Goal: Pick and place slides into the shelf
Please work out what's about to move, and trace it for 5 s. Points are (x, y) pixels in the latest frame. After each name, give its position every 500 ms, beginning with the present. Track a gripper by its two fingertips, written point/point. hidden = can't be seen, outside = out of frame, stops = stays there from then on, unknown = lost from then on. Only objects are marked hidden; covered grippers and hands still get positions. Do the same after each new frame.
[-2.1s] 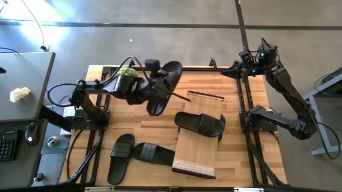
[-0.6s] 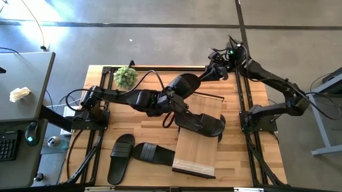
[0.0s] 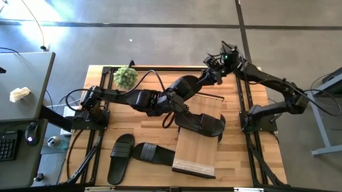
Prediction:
black slide sandal: (178, 93) (178, 93) (178, 93) (181, 83) (183, 73) (194, 64) (206, 66) (211, 69) stops
robot's left gripper: (187, 87)/(187, 87) (187, 87)/(187, 87) (188, 87)/(186, 89) (181, 77)/(178, 83) (170, 72)/(174, 80) (161, 71)/(168, 79) (169, 65)/(172, 69) (179, 69)/(180, 71) (182, 69)/(182, 71) (181, 67)/(182, 69) (183, 69)/(185, 72)
robot's right gripper: (196, 85)/(194, 84) (193, 84)/(192, 83) (192, 83)/(192, 83) (194, 77)/(194, 76) (200, 66)/(200, 66) (213, 59)/(213, 59) (227, 63)/(227, 63) (232, 67)/(232, 67) (232, 66)/(232, 66) stops

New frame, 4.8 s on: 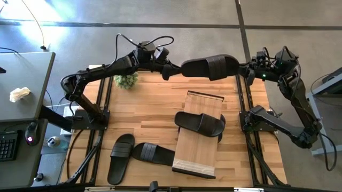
black slide sandal: (210, 67) (207, 67) (207, 67) (204, 77) (200, 86) (197, 96) (201, 104) (203, 103) (204, 106) stops
robot's left gripper: (182, 69)/(183, 71) (183, 66)/(185, 69) (185, 68)/(186, 70) (186, 69)/(186, 70) (182, 75)/(183, 76) (177, 88)/(178, 89) (183, 97)/(183, 98) (185, 98)/(186, 98) (186, 101)/(187, 101) stops
robot's right gripper: (231, 66)/(231, 65) (228, 65)/(228, 65) (228, 65)/(228, 65) (228, 66)/(228, 65) (230, 72)/(231, 70) (236, 83)/(238, 80) (237, 94)/(239, 92) (239, 108)/(240, 106) (242, 111)/(242, 110) (229, 75)/(229, 75) (229, 113)/(229, 113)

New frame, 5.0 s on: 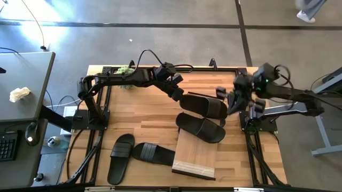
robot's left gripper: (187, 100)/(187, 101) (186, 100)/(187, 101) (186, 102)/(187, 102) (186, 103)/(186, 104) (185, 102)/(186, 105) (182, 102)/(184, 105) (179, 101)/(181, 104) (172, 98)/(174, 101) (153, 112)/(152, 117) (163, 122)/(163, 126) (168, 128)/(168, 130)
robot's right gripper: (229, 113)/(229, 113) (225, 129)/(225, 129) (223, 151)/(223, 151) (221, 146)/(221, 146) (221, 143)/(221, 143) (221, 143)/(221, 143) stops

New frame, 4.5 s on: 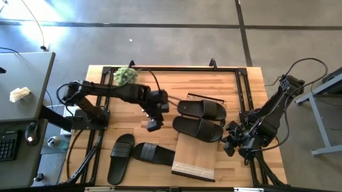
robot's left gripper: (163, 122)/(163, 126) (168, 128)/(168, 130) (172, 128)/(172, 129) (174, 127)/(174, 127) (171, 127)/(171, 128) (145, 129)/(145, 129) (135, 129)/(135, 129) (136, 143)/(136, 143) (130, 145)/(130, 145) (140, 145)/(140, 146) (141, 150)/(144, 152)
robot's right gripper: (222, 141)/(222, 141) (222, 140)/(222, 140) (221, 136)/(221, 136) (222, 136)/(222, 136) (223, 137)/(223, 137) (236, 132)/(236, 132) (238, 119)/(238, 119) (234, 129)/(234, 129) stops

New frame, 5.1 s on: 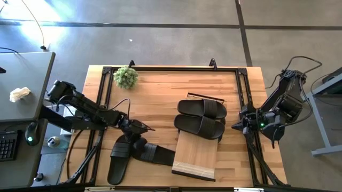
black slide sandal with striped strap: (156, 155) (157, 155) (157, 155) (158, 155) (158, 156) (159, 157) (148, 134) (143, 100) (163, 105) (175, 110) (179, 113)
robot's left gripper: (143, 151)/(145, 153) (142, 152)/(145, 155) (146, 149)/(149, 151) (148, 150)/(151, 152) (149, 152)/(150, 153) (151, 151)/(151, 151) (143, 137)/(143, 137) (134, 106)/(134, 106) (147, 107)/(147, 108) (162, 115)/(162, 115) (164, 118)/(164, 118)
robot's right gripper: (232, 127)/(232, 127) (232, 127)/(232, 127) (232, 127)/(232, 127) (232, 127)/(232, 127) (232, 127)/(232, 127) (232, 127)/(232, 127) (231, 125)/(231, 125) (227, 109)/(227, 109) (221, 107)/(221, 105) (208, 106)/(208, 99) (200, 114)/(199, 108)

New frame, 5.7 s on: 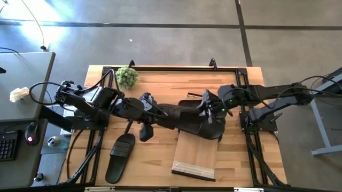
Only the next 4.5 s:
black slide sandal with striped strap: (181, 116) (181, 114) (186, 98) (214, 72) (238, 50) (206, 44) (191, 45) (186, 47) stops
robot's left gripper: (164, 121)/(164, 121) (165, 119)/(165, 123) (160, 107)/(161, 115) (154, 78)/(158, 86) (180, 70)/(183, 78) (187, 69)/(189, 76) (190, 71)/(192, 78) (189, 69)/(191, 76) (188, 68)/(189, 71) (187, 66)/(188, 68)
robot's right gripper: (193, 117)/(193, 113) (193, 113)/(193, 111) (202, 105)/(203, 103) (222, 74)/(223, 72) (232, 64)/(232, 62) (206, 62)/(205, 60) (197, 63)/(197, 61) (194, 65)/(193, 63) stops

